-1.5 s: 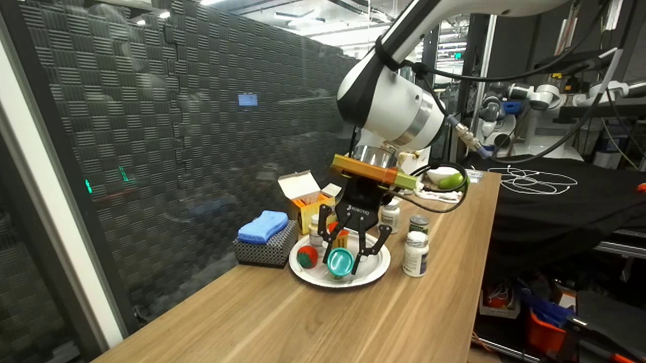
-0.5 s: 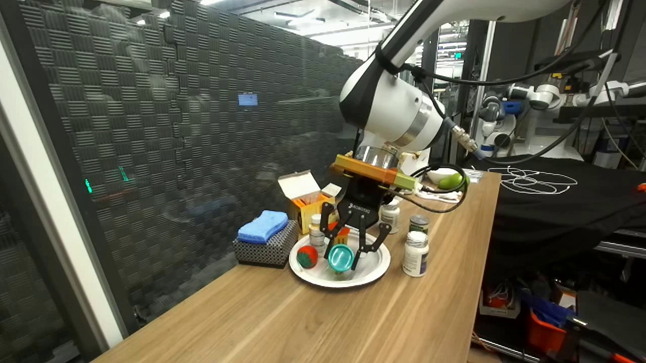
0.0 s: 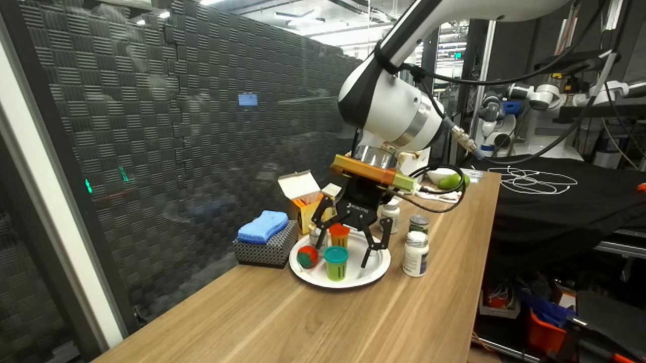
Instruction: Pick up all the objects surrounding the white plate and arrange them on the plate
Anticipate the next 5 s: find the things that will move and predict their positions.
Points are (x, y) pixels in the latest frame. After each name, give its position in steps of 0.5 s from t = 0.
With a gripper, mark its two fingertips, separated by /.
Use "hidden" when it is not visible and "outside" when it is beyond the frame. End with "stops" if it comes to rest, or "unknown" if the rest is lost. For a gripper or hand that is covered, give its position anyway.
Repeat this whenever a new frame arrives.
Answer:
white bottle with blue label: (415, 254) (415, 254) (415, 254) (415, 254) (415, 254) (415, 254) (415, 254) (415, 254) (413, 252) (406, 245) (387, 237)
gripper: (363, 268)/(321, 252) (363, 253)/(321, 243) (372, 199)/(327, 204) (413, 167)/(370, 186) (421, 205)/(379, 214) (428, 221)/(387, 227) (430, 232)/(389, 237) (429, 237)/(393, 242) (421, 242)/(401, 244) (420, 223)/(400, 226) (396, 208)/(376, 212)

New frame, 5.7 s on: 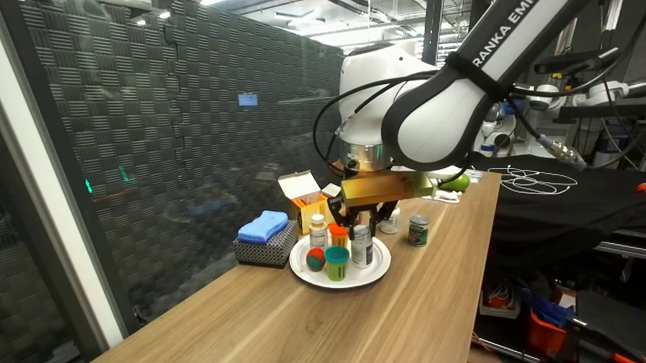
white bottle with blue label: (361, 247) (349, 251) (347, 249) (344, 245) (339, 243) stops
gripper: (370, 234)/(352, 237) (358, 238)/(339, 241) (356, 239)/(337, 242) (354, 233)/(335, 235) (347, 231)/(328, 233) (356, 226)/(320, 229) (378, 204)/(340, 206) (403, 192)/(365, 192) (393, 189)/(359, 186) (379, 191)/(346, 187) (370, 195)/(345, 192)

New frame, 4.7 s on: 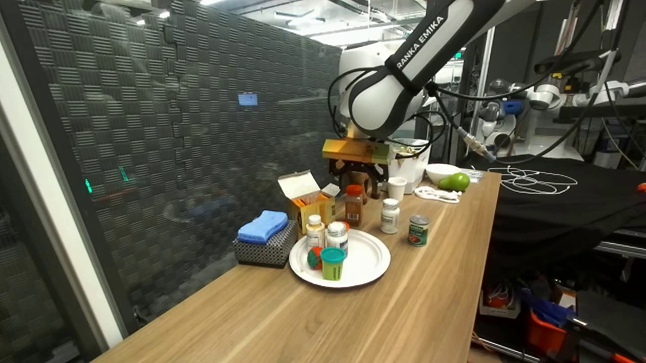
spice jar with red lid: (353, 205) (353, 205) (351, 205) (357, 195) (361, 202) (362, 218) (359, 225) (355, 229) stops
gripper: (375, 192)/(344, 188) (365, 195)/(348, 193) (361, 196)/(345, 195) (364, 180)/(345, 182) (369, 186)/(349, 189) (369, 207)/(349, 209) (370, 211)/(350, 212) (362, 216)/(343, 214) (363, 219)/(344, 217) (386, 198)/(349, 196) (406, 189)/(370, 187)

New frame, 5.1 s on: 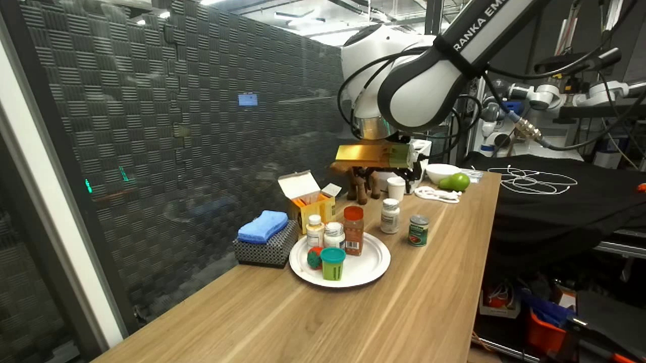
white bottle with pale label: (390, 216) (390, 216) (386, 209) (383, 203) (381, 198) (374, 224) (360, 245) (352, 252) stops
gripper: (407, 190)/(372, 188) (405, 203)/(373, 197) (398, 210)/(372, 202) (387, 206)/(372, 200) (394, 188)/(375, 185) (387, 215)/(364, 213) (370, 239)/(346, 235) (364, 244)/(341, 240) (364, 249)/(336, 244) (381, 228)/(339, 220) (422, 208)/(379, 199)

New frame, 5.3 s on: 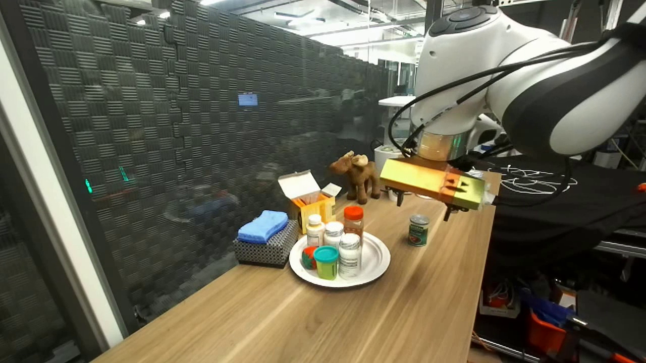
small green tin can: (418, 230) (418, 230) (418, 230) (418, 230) (418, 230) (418, 230) (418, 230) (419, 230) (418, 229) (412, 220) (393, 216)
gripper: (443, 217)/(400, 204) (453, 218)/(414, 202) (446, 218)/(408, 203) (434, 213)/(399, 199) (431, 217)/(397, 205) (435, 221)/(399, 210) (438, 222)/(402, 212) (439, 227)/(405, 218) (430, 226)/(413, 221) (423, 216)/(406, 212) (403, 209)/(384, 207)

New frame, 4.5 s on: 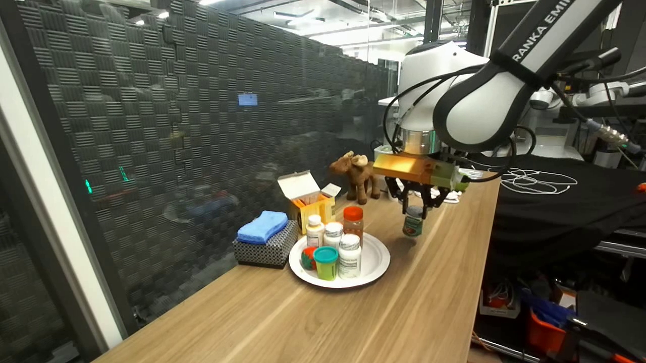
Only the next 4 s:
small green tin can: (413, 221) (394, 214) (380, 234) (369, 245) (364, 247) (363, 252) stops
gripper: (424, 217)/(407, 213) (404, 208)/(385, 206) (391, 230)/(371, 228) (379, 239)/(360, 237) (375, 240)/(356, 238) (387, 238)/(347, 235) (388, 222)/(347, 218) (391, 181)/(346, 183) (386, 169)/(338, 180)

